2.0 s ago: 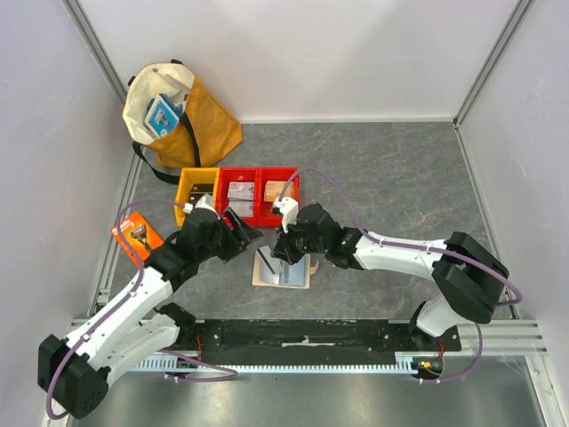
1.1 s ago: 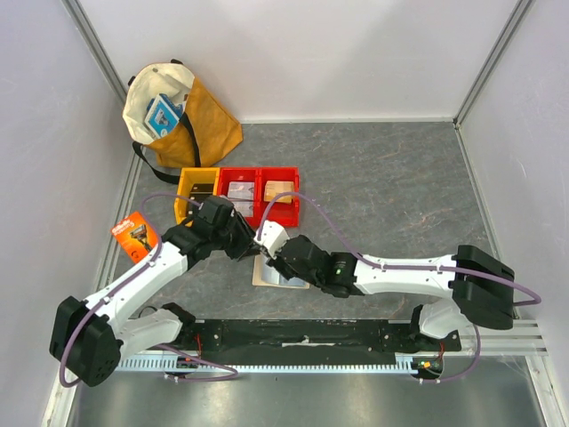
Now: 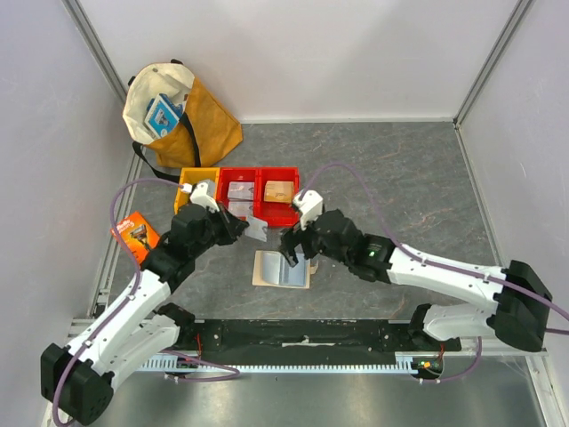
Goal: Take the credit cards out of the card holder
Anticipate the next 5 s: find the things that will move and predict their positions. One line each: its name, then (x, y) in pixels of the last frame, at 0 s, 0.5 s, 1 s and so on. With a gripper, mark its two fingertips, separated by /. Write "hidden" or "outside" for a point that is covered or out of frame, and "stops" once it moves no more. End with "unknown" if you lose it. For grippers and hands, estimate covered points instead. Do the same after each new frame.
silver credit card: (256, 229) (233, 193) (241, 177) (242, 184) (239, 189) stops
robot's left gripper: (247, 222)/(247, 222) (224, 190)/(224, 190) (234, 171)/(234, 171) (231, 175)/(239, 172) (222, 165)/(237, 160) (267, 238)/(278, 237) (275, 266)/(278, 265) (275, 268)/(277, 267) (269, 268)/(270, 268) (265, 271)/(265, 271) (265, 271)/(265, 271)
robot's right gripper: (278, 246)/(300, 228) (293, 245)/(316, 229) (297, 247)/(320, 232) (299, 249)/(322, 235) (301, 251)/(325, 237) (294, 257)/(313, 250) (297, 266)/(306, 264) (294, 249)/(299, 247) (294, 249)/(304, 245) (292, 256)/(299, 253) (292, 257)/(298, 254)

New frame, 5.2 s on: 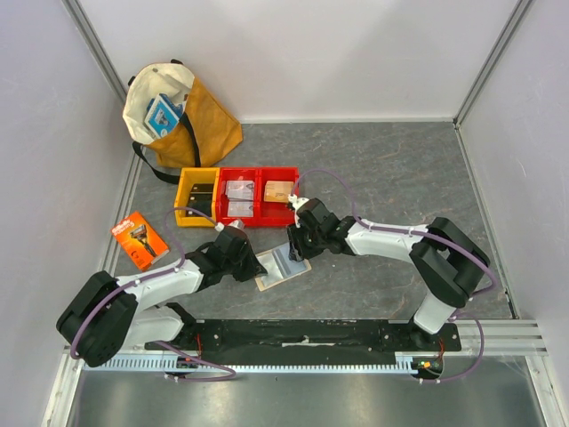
robot's right gripper: (291, 257)/(299, 254) (287, 258)/(295, 254) (286, 260)/(294, 255) (276, 267)/(281, 265) (279, 258)/(289, 253) (287, 261)/(296, 256) (285, 263)/(295, 257) (287, 262)/(298, 254) (286, 265)/(296, 258) (284, 265)/(292, 260) (287, 259)/(297, 253)

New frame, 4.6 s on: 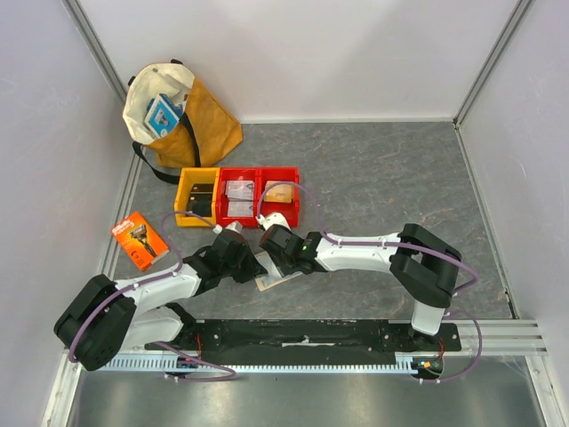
robot's left gripper: (266, 272)/(266, 272) (266, 272)/(266, 272) (266, 272)/(266, 272) (266, 272)/(266, 272) (267, 271)/(267, 271) (258, 271)/(258, 271) (247, 262)/(248, 262) (261, 260)/(266, 256) (272, 263)/(277, 260) (277, 262)/(282, 259) (278, 262)/(281, 260)
robot's right gripper: (283, 265)/(292, 259) (288, 259)/(298, 253) (289, 261)/(299, 255) (285, 263)/(293, 258) (286, 262)/(286, 262) (273, 270)/(275, 269) (256, 284)/(261, 279) (281, 245)/(290, 240) (293, 250)/(300, 247) (296, 255)/(298, 254) (296, 255)/(297, 254)

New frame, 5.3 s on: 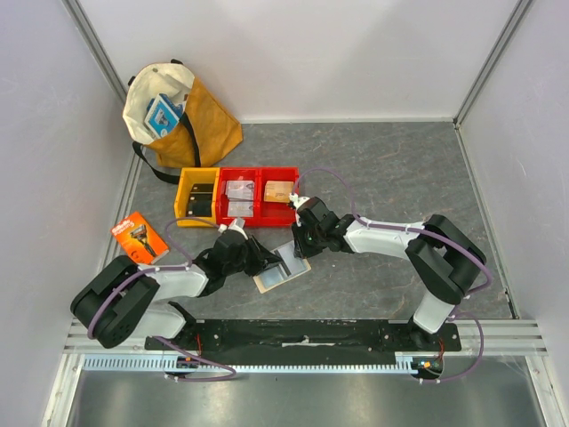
silver credit card: (290, 262) (290, 262) (287, 264) (285, 266) (283, 268) (281, 269) (278, 269) (271, 270) (268, 262) (274, 246) (281, 233)
robot's left gripper: (279, 261)/(281, 259) (279, 263)/(279, 263) (275, 269)/(275, 269) (274, 270)/(274, 270) (272, 272)/(272, 272) (270, 272)/(276, 266) (273, 270)/(273, 270) (263, 273)/(263, 273) (259, 262)/(259, 262) (268, 249)/(268, 249) (272, 244)/(273, 245)
robot's right gripper: (296, 255)/(297, 254) (295, 255)/(297, 254) (296, 255)/(298, 254) (293, 256)/(294, 255) (286, 260)/(286, 260) (285, 260)/(285, 260) (285, 260)/(285, 260) (285, 259)/(285, 259) (288, 249)/(297, 245) (281, 251)/(290, 241) (284, 252)/(284, 252)

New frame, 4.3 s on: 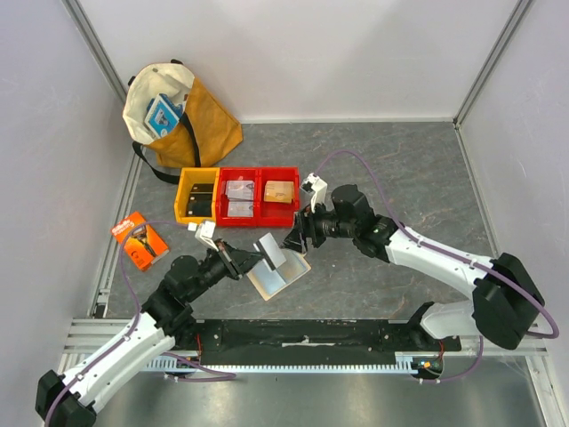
silver credit card: (270, 252) (278, 239) (286, 225) (293, 224) (295, 233) (278, 228) (246, 211) (236, 187) (240, 185) (240, 188) (239, 189)
robot's left gripper: (264, 253)/(264, 253) (272, 247)/(272, 247) (262, 234)/(273, 234) (267, 227)/(281, 215) (282, 227)/(290, 217) (280, 224)/(280, 224) (234, 204)/(234, 204) (231, 166)/(231, 166) (239, 174)/(239, 174) (234, 174)/(242, 171) (222, 157)/(237, 152)
robot's right gripper: (281, 244)/(293, 234) (281, 253)/(283, 249) (298, 237)/(298, 237) (308, 227)/(308, 227) (300, 236)/(300, 236) (294, 246)/(306, 229) (305, 232)/(331, 215) (300, 246)/(322, 231) (300, 249)/(321, 233) (300, 249)/(322, 234) (298, 255)/(318, 239)

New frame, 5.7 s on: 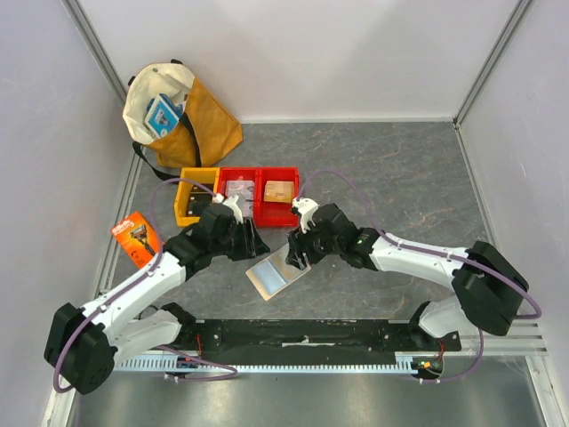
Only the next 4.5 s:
beige card holder with clear sleeves: (278, 271) (278, 271) (279, 271) (287, 269) (295, 265) (294, 265) (291, 266) stops
robot's left gripper: (258, 250)/(268, 249) (260, 276)/(264, 275) (257, 279)/(260, 279) (268, 278)/(270, 277) (276, 276)/(278, 275) (275, 276)/(277, 275) (257, 268)/(261, 267) (267, 254)/(276, 250) (282, 257)/(290, 252) (285, 263)/(292, 258)
robot's right gripper: (287, 261)/(299, 250) (288, 264)/(297, 259) (292, 264)/(299, 259) (298, 264)/(300, 263) (297, 262)/(309, 255) (295, 263)/(307, 256) (279, 280)/(287, 272) (299, 249)/(307, 244) (305, 250)/(307, 249) (305, 253)/(306, 252)

